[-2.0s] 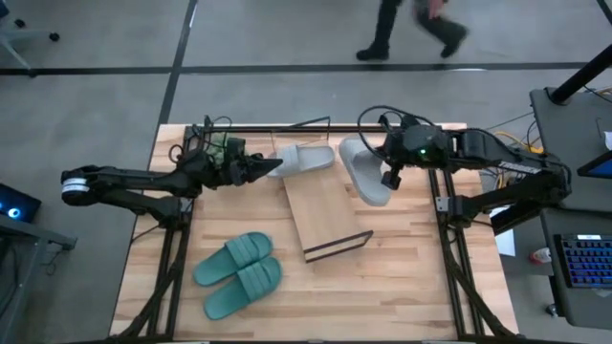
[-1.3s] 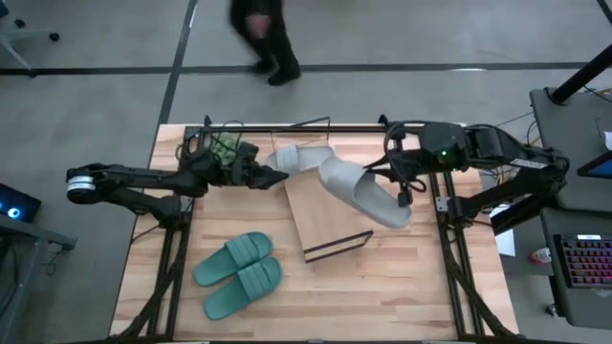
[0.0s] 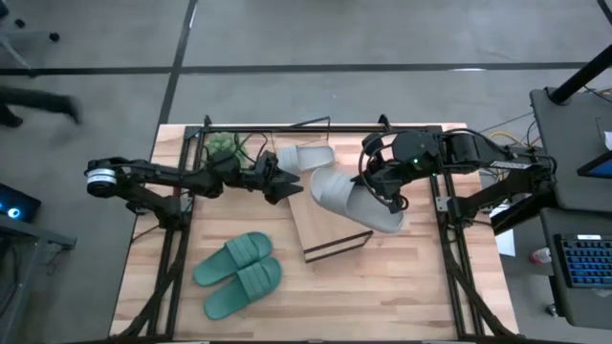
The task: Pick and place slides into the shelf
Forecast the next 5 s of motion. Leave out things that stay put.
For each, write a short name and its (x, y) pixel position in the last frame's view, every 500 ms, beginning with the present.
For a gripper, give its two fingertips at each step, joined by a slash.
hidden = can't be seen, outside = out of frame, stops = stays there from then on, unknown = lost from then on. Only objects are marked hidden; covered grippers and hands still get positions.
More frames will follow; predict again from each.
light gray slide sandal: (357, 200) (350, 204) (347, 204) (343, 202) (343, 201) (344, 199) (344, 197) (343, 185) (337, 157) (322, 157) (312, 172)
robot's left gripper: (302, 188)/(299, 179) (306, 187)/(303, 178) (307, 190)/(305, 182) (307, 191)/(305, 183) (306, 187)/(306, 185) (307, 187)/(307, 187) (307, 184)/(307, 184) (307, 176)/(306, 176) (301, 156)/(301, 156) (282, 155)/(282, 155) (278, 178)/(278, 178)
robot's right gripper: (352, 182)/(352, 182) (345, 185)/(345, 185) (340, 185)/(340, 185) (338, 183)/(338, 183) (337, 182)/(337, 182) (337, 182)/(337, 182) (338, 178)/(338, 176) (351, 155)/(351, 147) (384, 120)/(387, 114) (388, 119)/(390, 113) (377, 124)/(379, 118)

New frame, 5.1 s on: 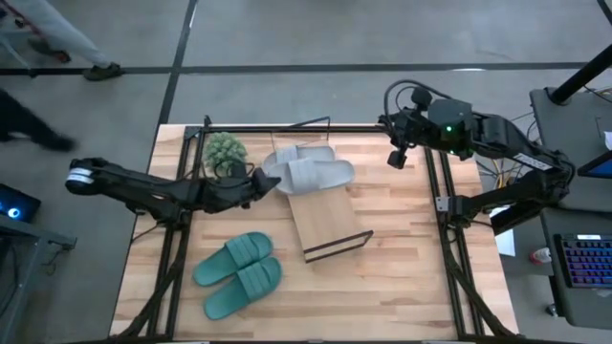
robot's left gripper: (279, 180)/(279, 179) (284, 188)/(284, 187) (281, 190)/(281, 190) (278, 192)/(278, 192) (284, 195)/(284, 194) (282, 195)/(285, 190) (273, 195)/(278, 190) (270, 182)/(274, 180) (254, 152)/(254, 152) (241, 145)/(241, 146) (230, 140)/(230, 140)
robot's right gripper: (375, 125)/(378, 119) (374, 126)/(377, 119) (374, 125)/(376, 120) (374, 125)/(376, 120) (374, 125)/(376, 120) (374, 126)/(376, 120) (374, 126)/(376, 120) (371, 131)/(373, 126) (352, 155)/(353, 152) (317, 184)/(317, 183) (308, 204)/(308, 204)

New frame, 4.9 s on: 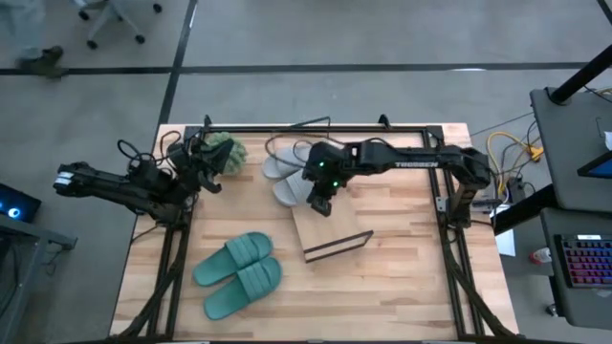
robot's left gripper: (231, 141)/(231, 141) (227, 140)/(227, 140) (225, 140)/(225, 141) (218, 141)/(218, 141) (212, 141)/(212, 141) (211, 142)/(211, 142) (222, 160)/(223, 163) (229, 168)/(228, 181) (233, 177)/(232, 192) (233, 189)/(230, 203) (222, 203)/(223, 215)
robot's right gripper: (308, 201)/(308, 201) (309, 207)/(309, 207) (307, 208)/(308, 208) (301, 200)/(301, 200) (300, 197)/(300, 197) (296, 195)/(296, 195) (312, 167)/(314, 159) (327, 150)/(331, 138) (327, 156)/(331, 143) stops

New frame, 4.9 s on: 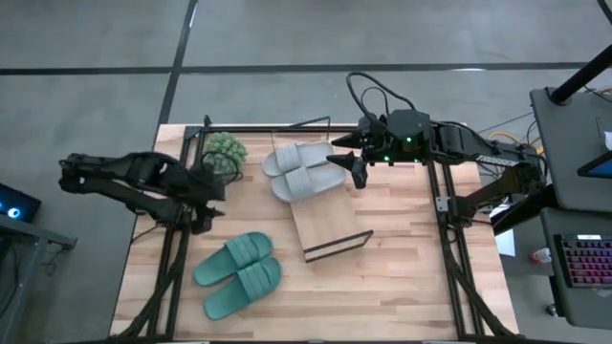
green slide sandal: (232, 258) (232, 258) (232, 258) (232, 258) (232, 258) (232, 258) (232, 258) (233, 256) (235, 254) (234, 249) (235, 237)
robot's left gripper: (224, 201)/(223, 214) (211, 205)/(218, 209) (213, 224)/(221, 224) (214, 236)/(223, 235) (226, 250)/(236, 247) (220, 253)/(231, 251) (229, 251)/(239, 250) (232, 253)/(242, 253) (239, 253)/(248, 252) (246, 248)/(246, 248) (246, 238)/(246, 238)
robot's right gripper: (327, 157)/(332, 144) (328, 156)/(332, 143) (329, 153)/(334, 139) (331, 147)/(337, 135) (333, 142)/(338, 128) (336, 132)/(342, 119) (336, 130)/(342, 118) stops

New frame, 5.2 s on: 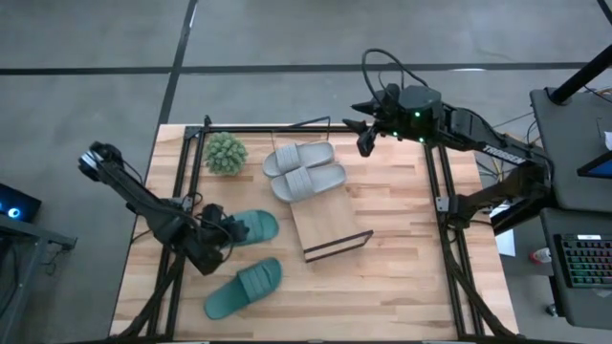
green slide sandal: (236, 230) (248, 214) (268, 207) (295, 207) (310, 212) (318, 213) (319, 211) stops
robot's left gripper: (247, 230)/(247, 230) (256, 214)/(256, 214) (275, 203)/(275, 203) (304, 203)/(304, 203) (323, 209)/(323, 209) (328, 204)/(328, 204) (328, 204)/(328, 204) (331, 204)/(331, 204) (331, 199)/(331, 199) (330, 198)/(331, 197) (328, 203)/(335, 200)
robot's right gripper: (343, 120)/(351, 108) (351, 116)/(359, 104) (363, 105)/(374, 93) stops

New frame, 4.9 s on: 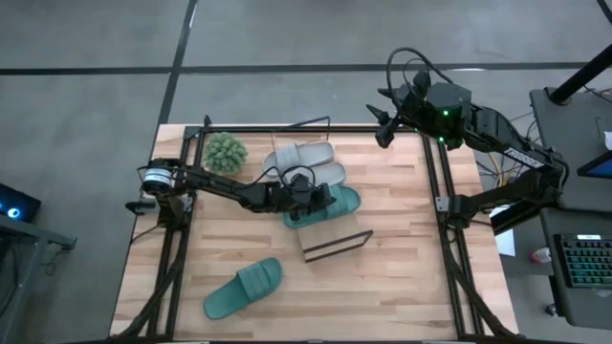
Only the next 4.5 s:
robot's left gripper: (329, 203)/(335, 200) (324, 204)/(331, 201) (316, 193)/(323, 192) (293, 194)/(299, 195) (274, 209)/(275, 214) (254, 191)/(248, 201) (234, 169)/(234, 187) (231, 187)/(229, 202) (231, 228)/(224, 239) (224, 261)/(218, 270)
robot's right gripper: (368, 105)/(377, 92) (368, 108)/(378, 95) (368, 108)/(378, 95) (368, 108)/(378, 94) (368, 108)/(378, 95) (361, 118)/(369, 107) (360, 117)/(368, 110) (359, 120)/(367, 113) (356, 129)/(364, 122) (354, 136)/(362, 129)

